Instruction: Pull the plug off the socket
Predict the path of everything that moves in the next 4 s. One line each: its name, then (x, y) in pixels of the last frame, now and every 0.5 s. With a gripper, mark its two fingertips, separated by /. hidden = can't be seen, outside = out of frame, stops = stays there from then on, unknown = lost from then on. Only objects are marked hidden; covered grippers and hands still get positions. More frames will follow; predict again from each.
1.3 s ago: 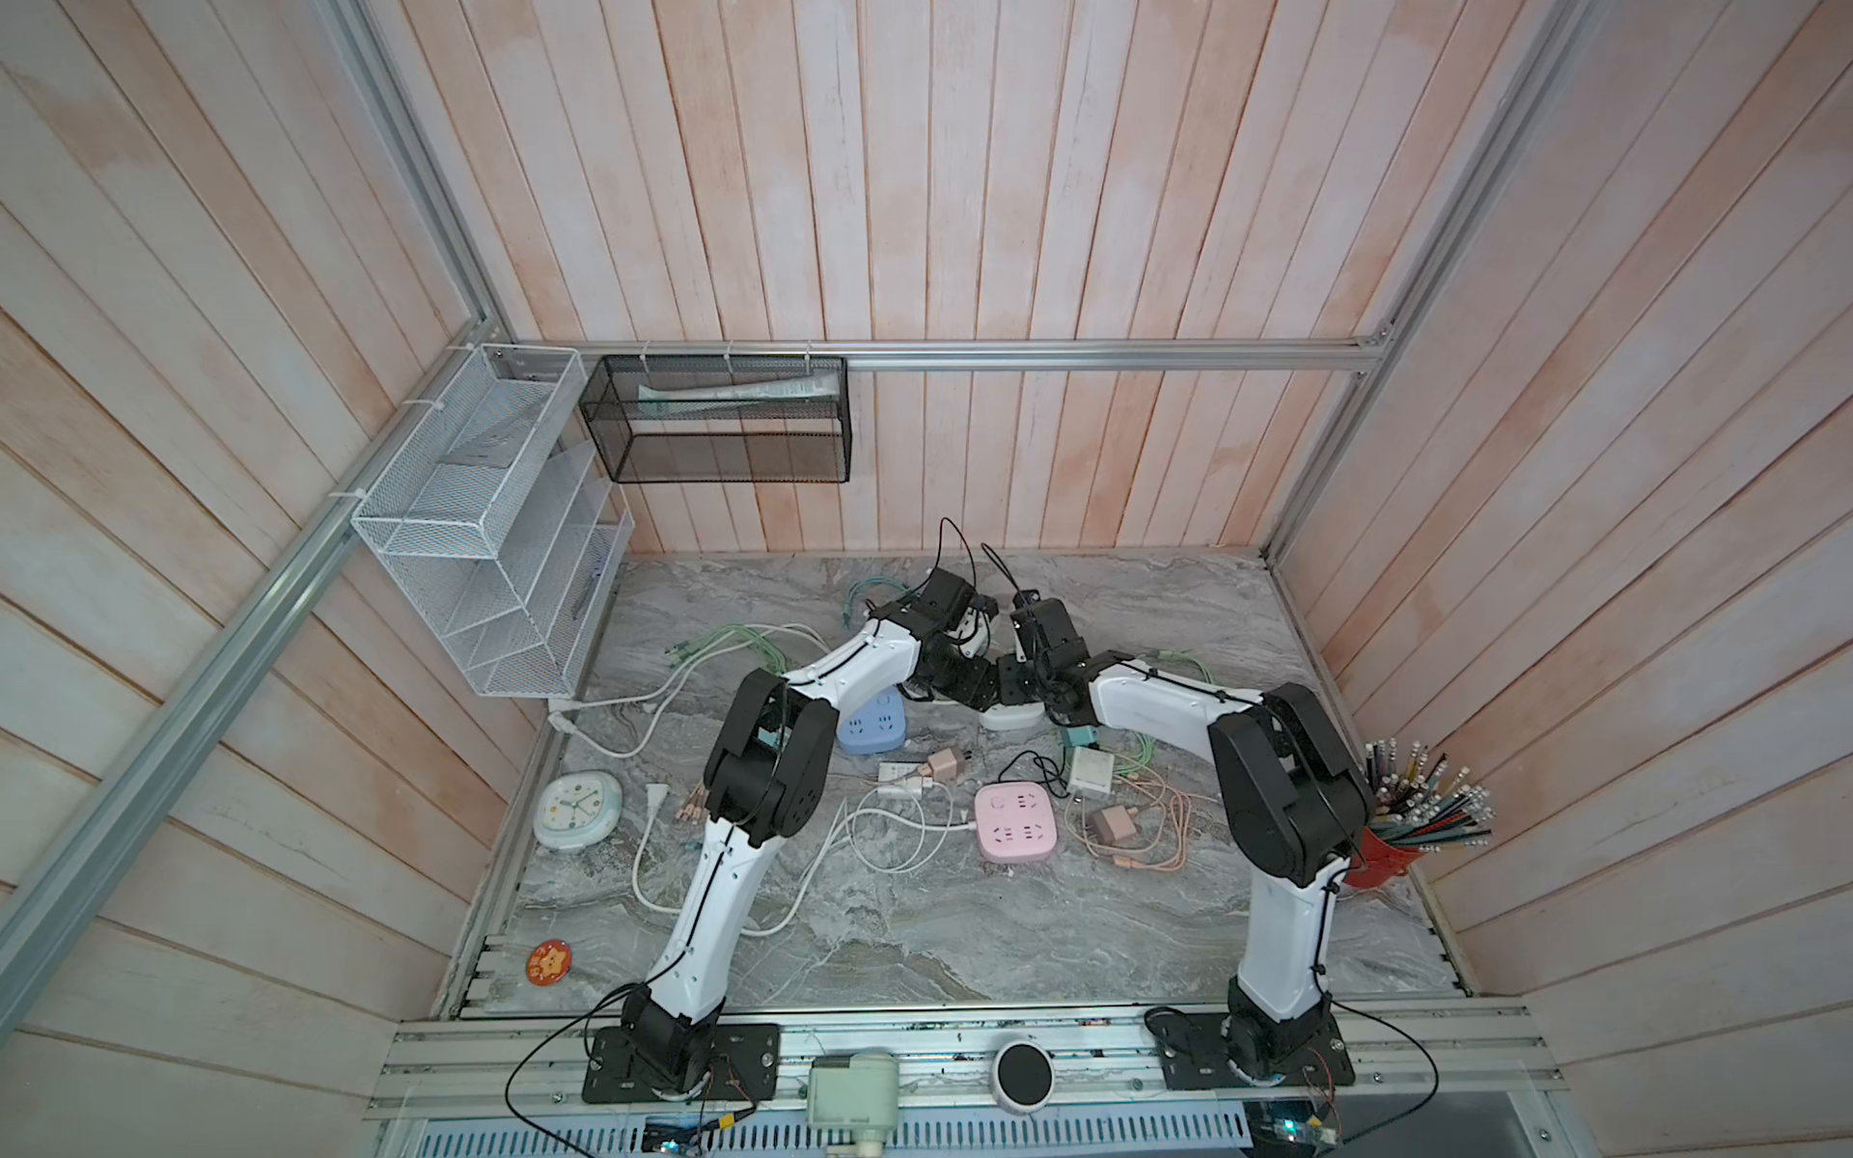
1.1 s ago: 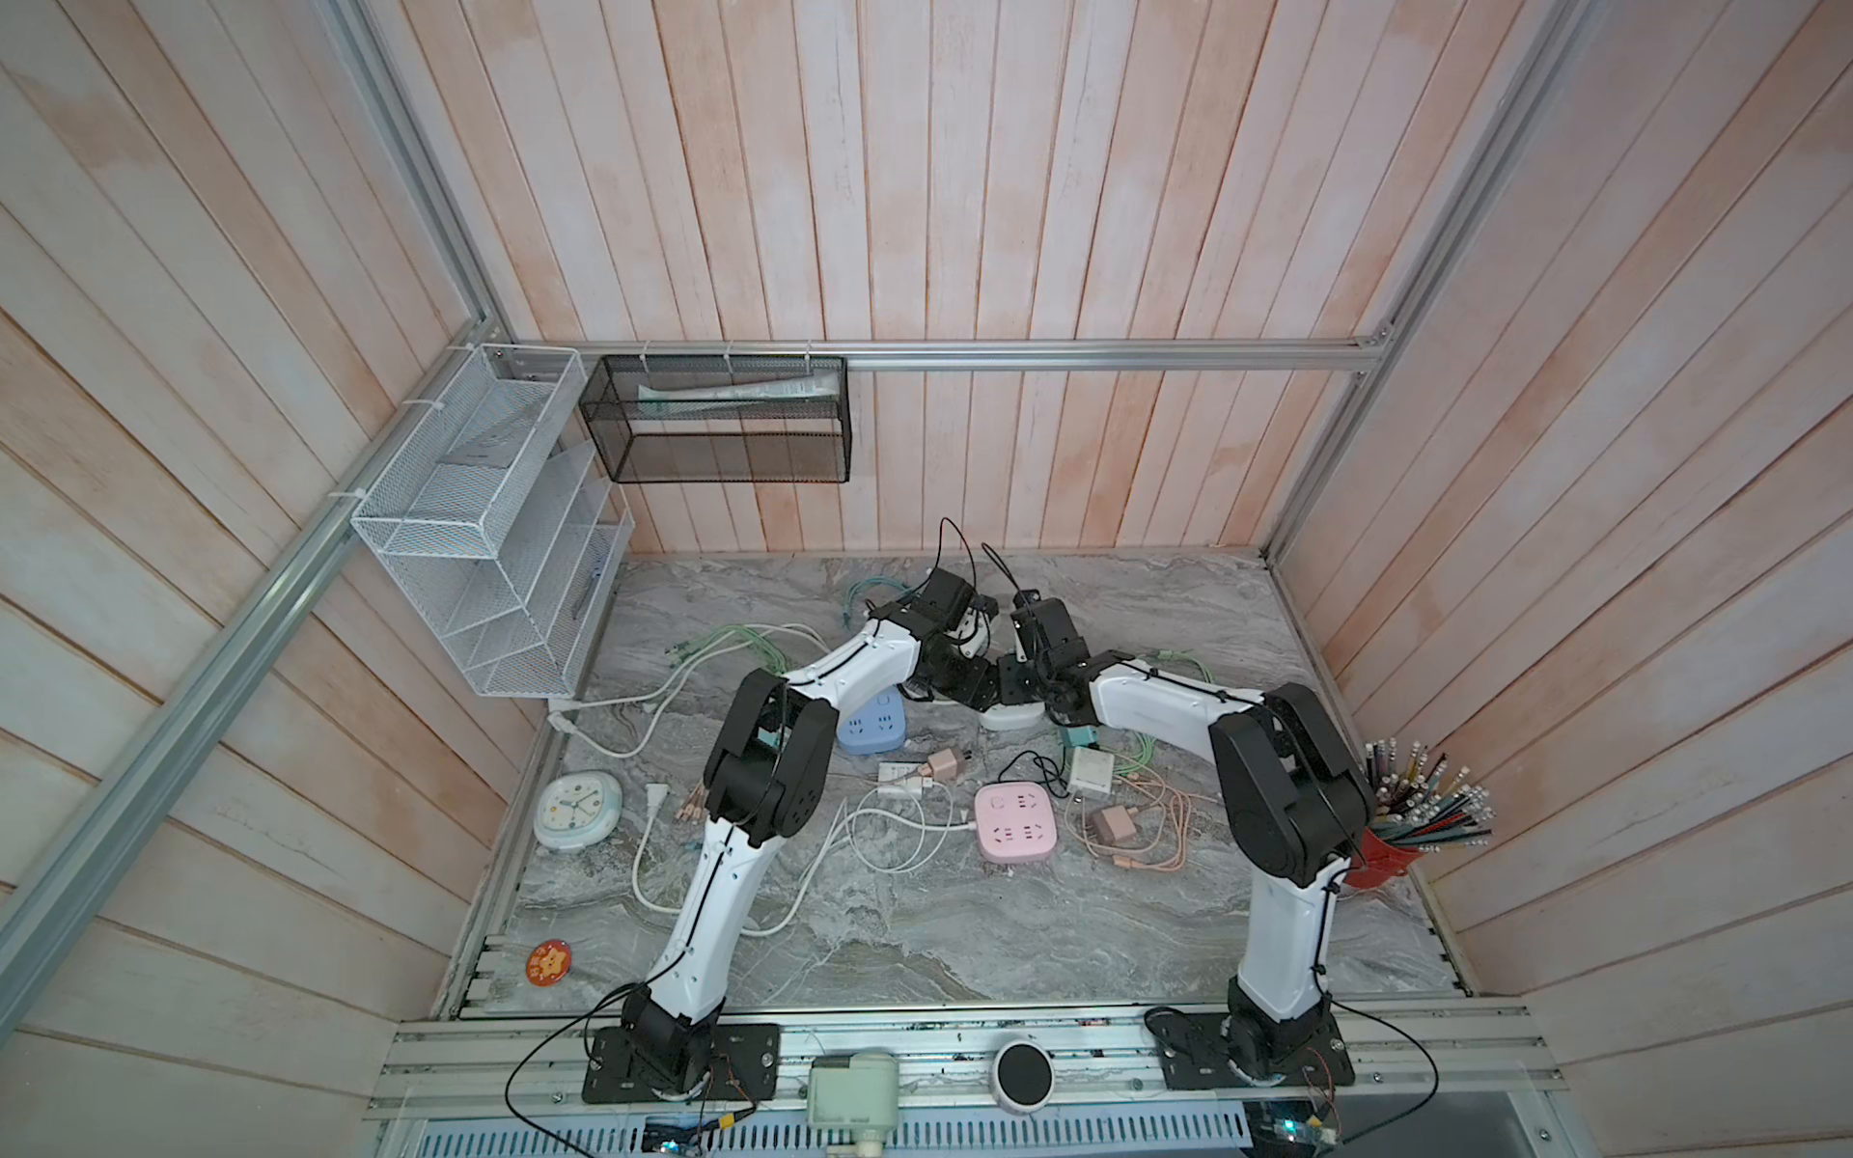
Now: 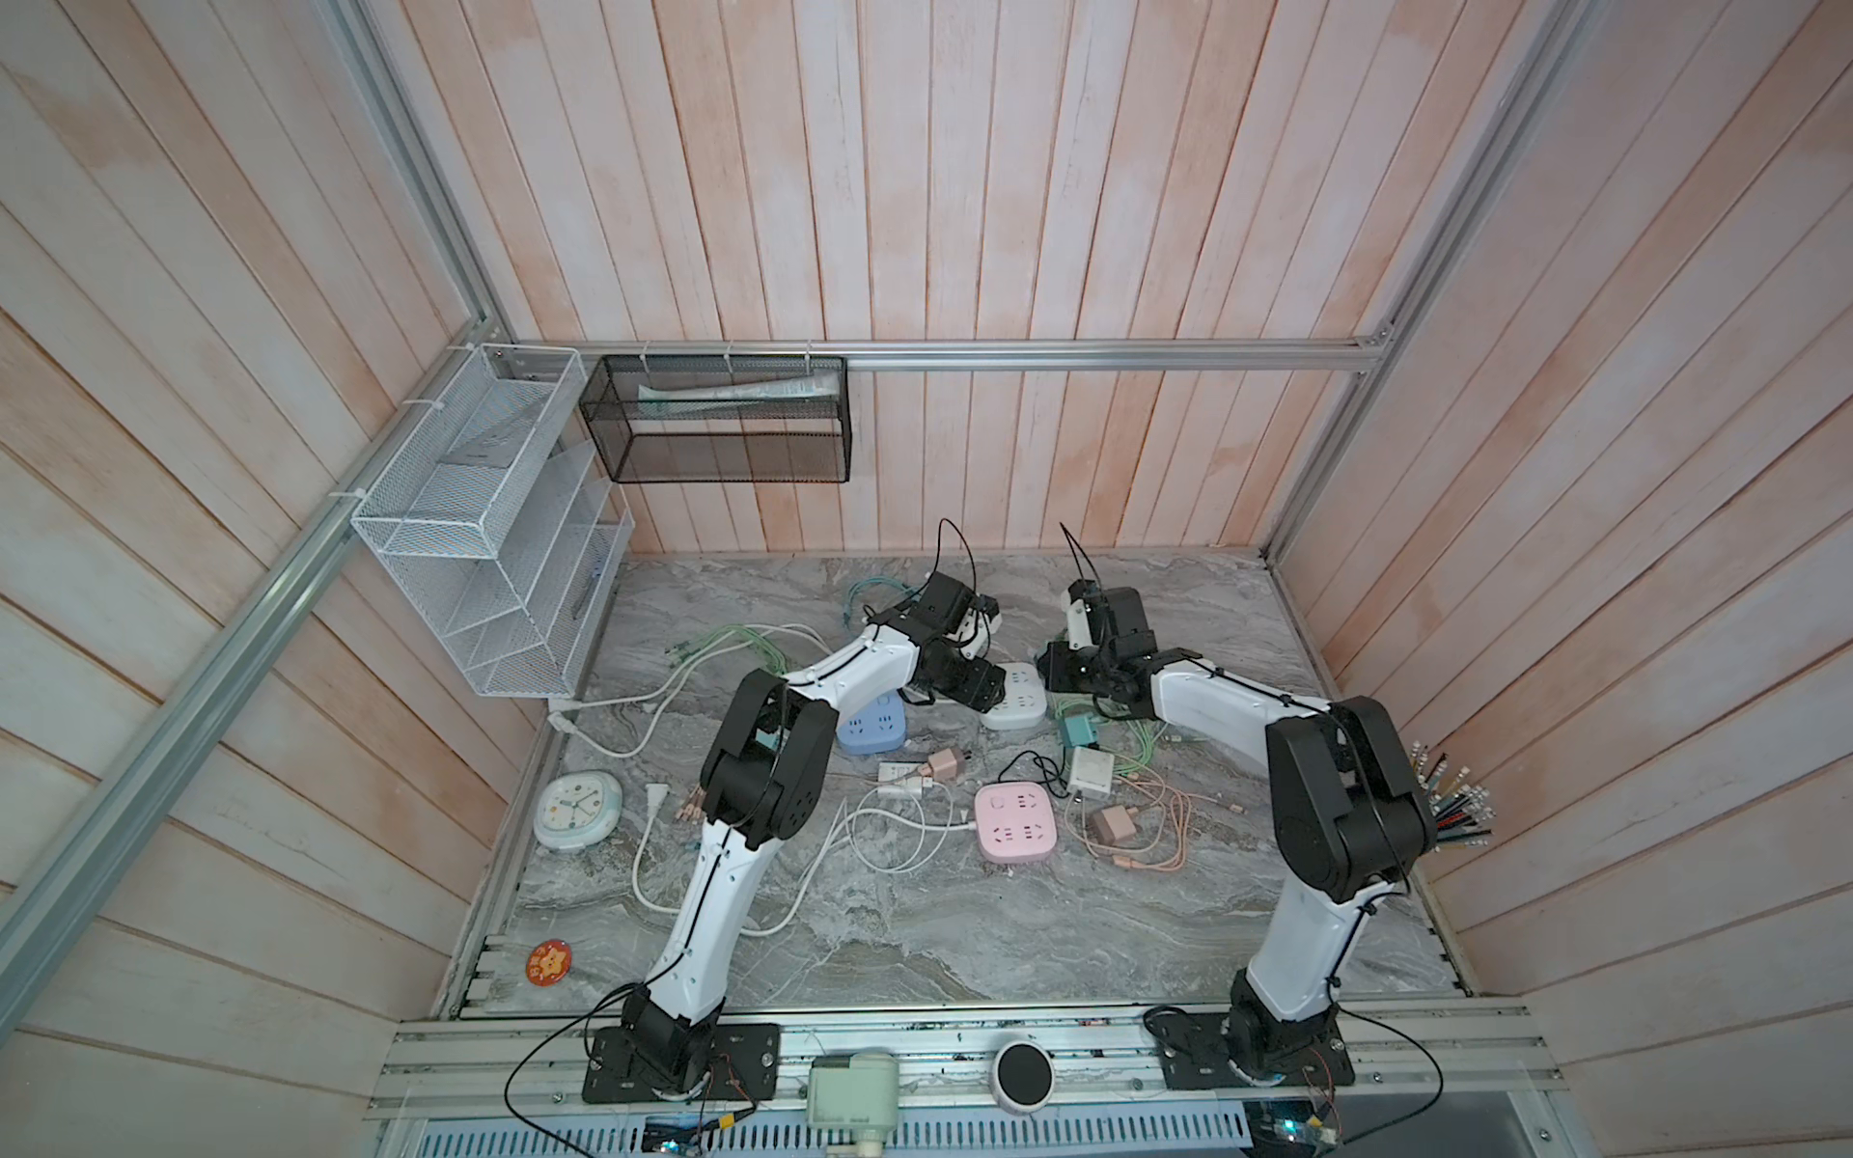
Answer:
teal plug: (1045, 666) (1057, 671) (1070, 682) stops
robot's left gripper: (958, 681)/(1001, 700) (958, 681)/(1001, 701) (955, 679)/(1001, 700) (949, 685)/(1002, 707) (943, 593)/(1006, 613) (852, 606)/(923, 624) (682, 690)/(759, 684) (638, 724)/(712, 707) (657, 706)/(731, 697)
robot's right gripper: (1039, 663)/(1051, 664) (1046, 668)/(1058, 670) (1047, 678)/(1076, 686) (1074, 633)/(1122, 643) (1180, 676)/(1255, 679) (1196, 716)/(1269, 725) (1184, 700)/(1253, 707) stops

